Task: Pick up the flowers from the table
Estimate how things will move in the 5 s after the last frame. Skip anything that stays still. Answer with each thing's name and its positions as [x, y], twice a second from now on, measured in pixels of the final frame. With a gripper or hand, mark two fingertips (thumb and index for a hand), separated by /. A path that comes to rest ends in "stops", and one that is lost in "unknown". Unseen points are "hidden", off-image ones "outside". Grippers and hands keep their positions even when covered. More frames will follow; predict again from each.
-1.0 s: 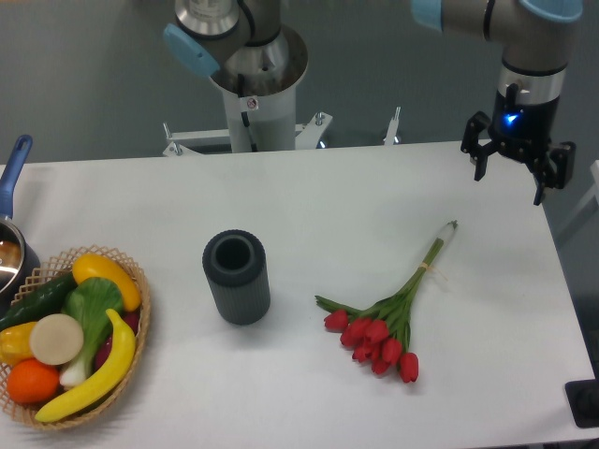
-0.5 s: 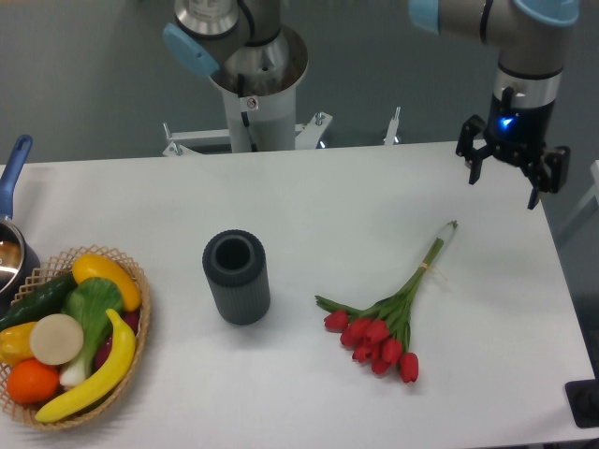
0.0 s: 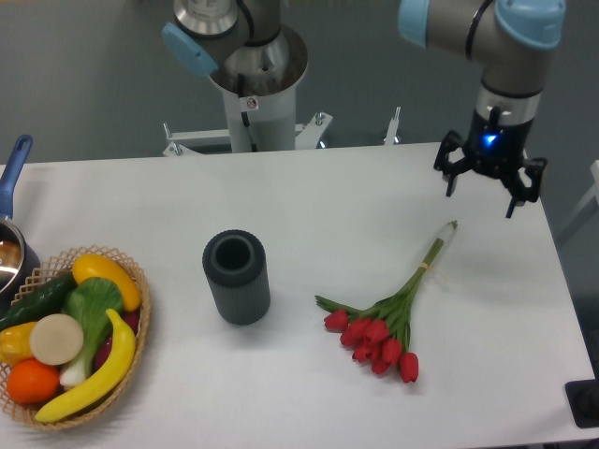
bunch of red tulips: [387, 311] [387, 311] [387, 311] [387, 311] [387, 311] [387, 311] [387, 311] [387, 311] [387, 310] [389, 309] [403, 311]
dark grey ribbed vase: [237, 277] [237, 277] [237, 277] [235, 274] [233, 286] [232, 302] stops
human hand: outside outside [198, 367]/[263, 340] [196, 338]/[257, 319] [201, 335]/[261, 314] [210, 341]/[269, 315] outside outside outside outside outside
gripper: [508, 212]/[452, 193] [471, 245]/[420, 225] [457, 272]/[407, 253] [451, 289]/[407, 262] [437, 295]/[395, 268] [433, 297]/[392, 269] [427, 296]/[395, 274] [420, 293]/[401, 280] [417, 290]/[405, 281] [417, 288]/[408, 282] [428, 282]/[417, 277]

